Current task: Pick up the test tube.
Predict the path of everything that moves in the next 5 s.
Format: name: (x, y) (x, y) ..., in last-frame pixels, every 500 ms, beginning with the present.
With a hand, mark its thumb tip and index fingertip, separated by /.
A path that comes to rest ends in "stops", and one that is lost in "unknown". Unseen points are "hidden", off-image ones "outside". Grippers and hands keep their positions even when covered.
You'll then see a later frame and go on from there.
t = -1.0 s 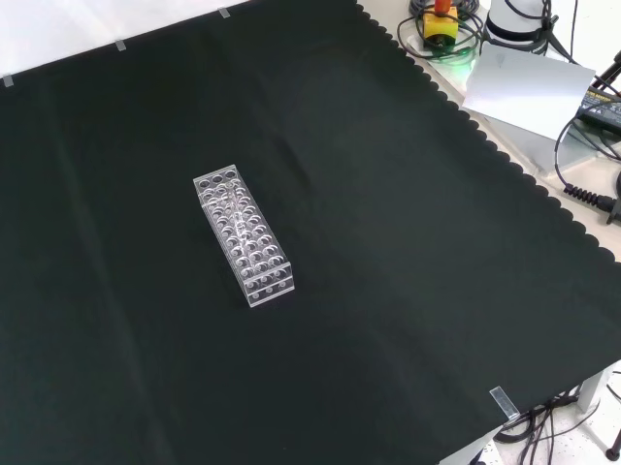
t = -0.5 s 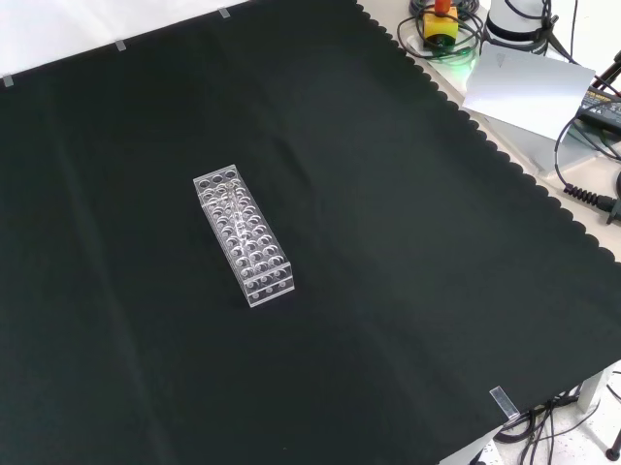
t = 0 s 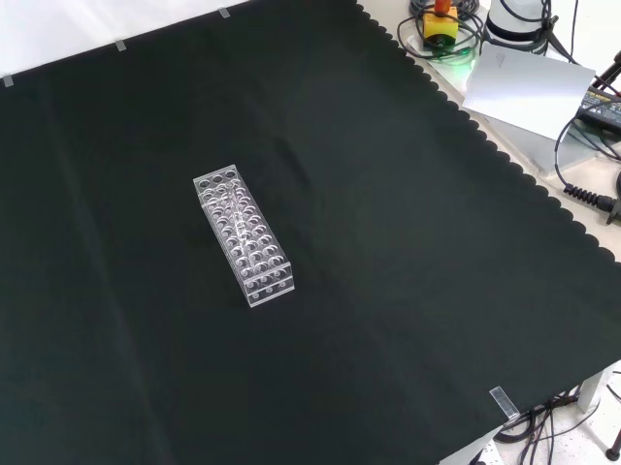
black and white robot hand: outside outside (309, 11)/(225, 12) (290, 62)/(217, 63) (279, 106)/(208, 112) (275, 143)/(210, 154) (271, 169)/(210, 182) (268, 181)/(208, 192) (265, 191)/(207, 200) (263, 194)/(212, 200) (257, 199)/(217, 205)

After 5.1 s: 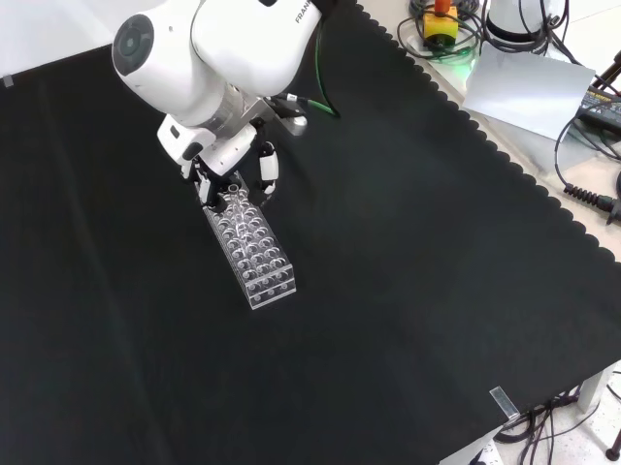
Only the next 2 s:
clear glass test tube: (240, 218) (241, 217) (235, 211) (230, 195) (222, 177)
black and white robot hand: (255, 201)/(218, 206) (247, 201)/(228, 205) (241, 193)/(217, 197) (236, 177)/(212, 180) (229, 158)/(207, 159)

